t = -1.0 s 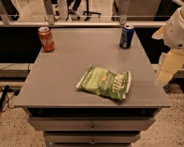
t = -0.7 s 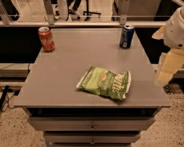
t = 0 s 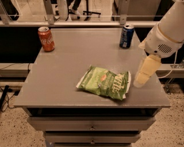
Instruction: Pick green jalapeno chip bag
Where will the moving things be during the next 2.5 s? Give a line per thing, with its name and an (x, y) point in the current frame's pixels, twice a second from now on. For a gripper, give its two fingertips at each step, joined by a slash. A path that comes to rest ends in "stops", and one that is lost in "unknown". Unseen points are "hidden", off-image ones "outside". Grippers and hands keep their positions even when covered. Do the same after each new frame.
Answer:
green jalapeno chip bag: (105, 83) (105, 83) (105, 83) (103, 79) (103, 67) (103, 56)
robot gripper: (137, 86)/(137, 76) (118, 90)/(119, 79) (105, 92)/(107, 80) (104, 84)/(106, 79) (105, 69)/(106, 66) (105, 57)/(106, 55)

